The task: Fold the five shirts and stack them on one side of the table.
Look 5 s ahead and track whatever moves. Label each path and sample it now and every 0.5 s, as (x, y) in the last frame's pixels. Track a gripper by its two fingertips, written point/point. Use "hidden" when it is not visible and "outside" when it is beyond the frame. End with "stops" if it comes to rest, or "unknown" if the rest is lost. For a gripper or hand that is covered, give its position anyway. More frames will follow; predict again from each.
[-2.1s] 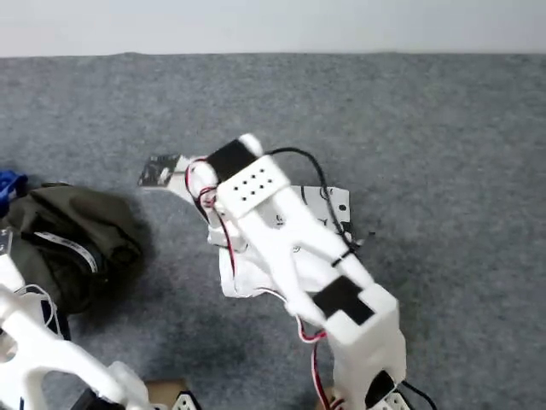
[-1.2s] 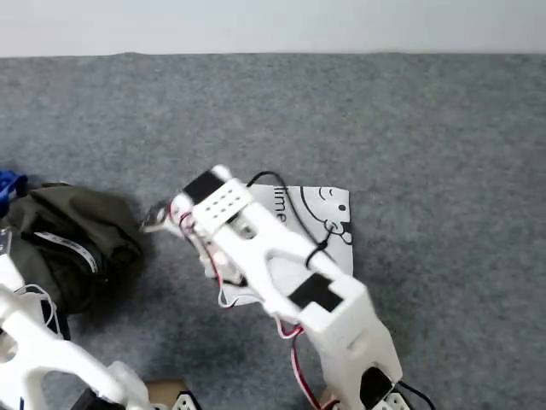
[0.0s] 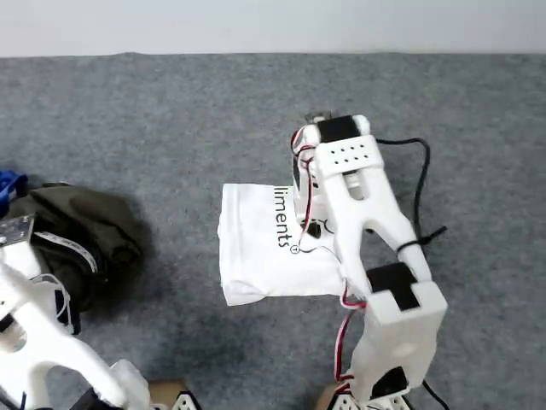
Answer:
white printed shirt: (286, 242) (286, 248) (298, 248) (340, 228) (367, 211) (369, 208) (369, 208) (366, 207) stops
right gripper: (314, 234)/(369, 227) (312, 269)/(358, 250) (330, 264)/(374, 241) (381, 232)/(415, 216) (410, 190)/(439, 181) (398, 187)/(433, 177) (361, 207)/(399, 200) (330, 218)/(370, 208) (336, 209)/(379, 202) (345, 193)/(398, 214) (355, 197)/(407, 228)

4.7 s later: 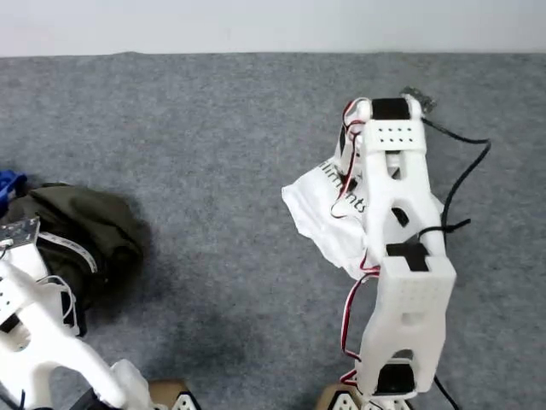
white printed shirt: (363, 206) (363, 206) (364, 202) (409, 218) (492, 238) (518, 244) stops
left gripper: (81, 334)/(68, 337) (81, 334)/(68, 337) (81, 334)/(68, 337) (81, 334)/(68, 337) (81, 334)/(68, 337) (81, 334)/(68, 337) (82, 334)/(69, 338) (83, 335)/(70, 338) (83, 335)/(70, 338) (83, 335)/(70, 338) (74, 308)/(55, 312)
right gripper: (346, 186)/(404, 222) (361, 205)/(409, 232) (376, 196)/(400, 214) (425, 211)/(445, 224) (507, 229)/(523, 241) (525, 233)/(543, 245) (499, 235)/(531, 248) (466, 240)/(501, 251) (503, 234)/(536, 249) outside outside

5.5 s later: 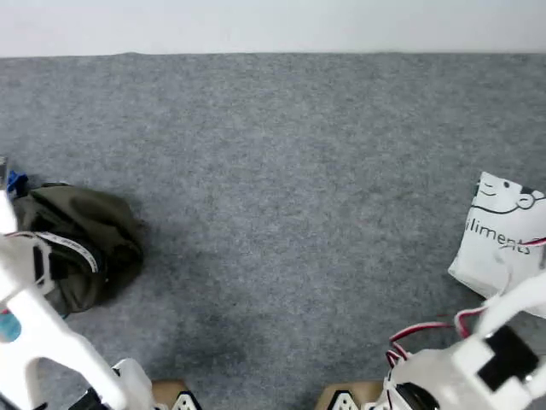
dark olive shirt: (70, 246) (70, 246) (89, 232) (138, 195) (187, 159) (252, 173) (214, 212) (200, 220) stops
left gripper: (63, 273)/(36, 279) (81, 271)/(51, 269) (105, 253)/(76, 247) (137, 211)/(117, 206) (169, 168)/(157, 165) (209, 167)/(200, 162) (131, 213)/(121, 210) (104, 206)/(84, 208) (54, 217)/(36, 227) outside outside
right gripper: outside outside (474, 293)/(492, 295) (474, 292)/(492, 295) (474, 291)/(492, 294) (474, 291)/(492, 294) (464, 286)/(483, 288) (427, 278)/(447, 277) (357, 267)/(378, 259) (264, 271)/(283, 253) (228, 279)/(243, 262)

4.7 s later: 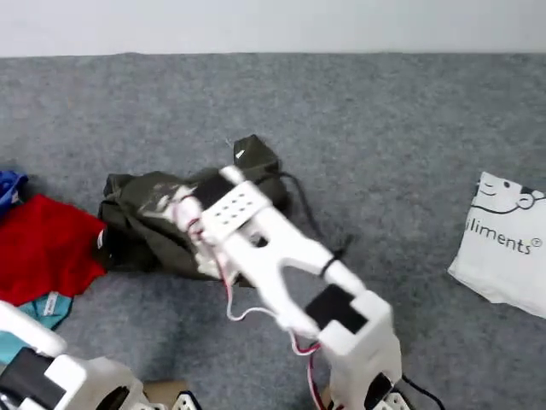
dark olive shirt: (200, 220) (200, 220) (200, 220) (200, 220) (200, 220) (206, 222) (214, 225) (222, 227) (228, 228) stops
right gripper: (230, 277)/(248, 255) (227, 280)/(239, 266) (258, 235)/(278, 218) (222, 276)/(241, 255) (222, 276)/(232, 264) (267, 276)/(275, 267) (297, 274)/(306, 265) (291, 263)/(303, 251) (288, 261)/(305, 248) (300, 296)/(327, 284) (276, 304)/(301, 289)

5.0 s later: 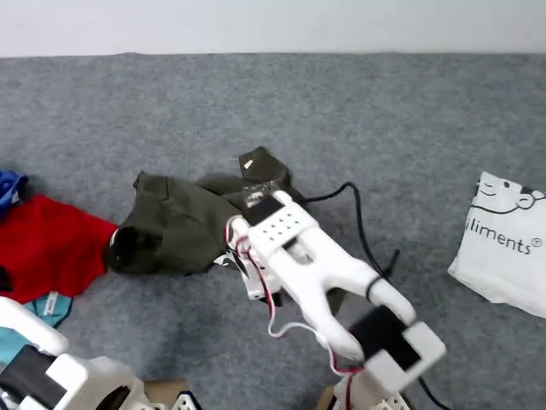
dark olive shirt: (228, 228) (229, 228) (230, 228) (230, 227) (241, 226) (253, 225) (247, 218) (235, 192) (250, 195) (282, 223) (292, 229)
left gripper: (10, 282)/(0, 296) (22, 277)/(7, 292) (33, 273)/(15, 288) (44, 268)/(22, 284) (105, 256)/(87, 259) (165, 243)/(152, 234) (152, 213)/(144, 208) (131, 191)/(123, 187) (158, 210)/(142, 200) (217, 247)/(191, 227) (258, 263)/(235, 238)
right gripper: (276, 304)/(301, 289) (297, 289)/(317, 278) (318, 274)/(334, 266) (340, 259)/(350, 255) (364, 248)/(373, 243) (388, 237)/(397, 231) (389, 236)/(397, 231) (402, 198)/(410, 193) (408, 171)/(417, 166) (404, 167)/(413, 162) (413, 168)/(422, 163)

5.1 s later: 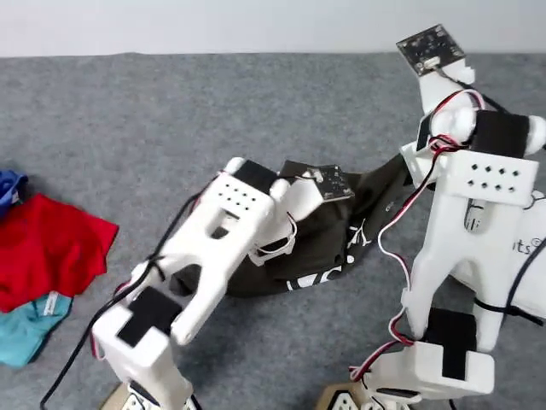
left gripper: (265, 266)/(243, 239) (272, 267)/(253, 245) (277, 265)/(262, 249) (278, 259)/(267, 247) (280, 258)/(267, 243) (280, 264)/(264, 244) (276, 260)/(264, 246) (280, 256)/(265, 239) (280, 255)/(262, 234) (277, 255)/(258, 234) (273, 255)/(254, 233)

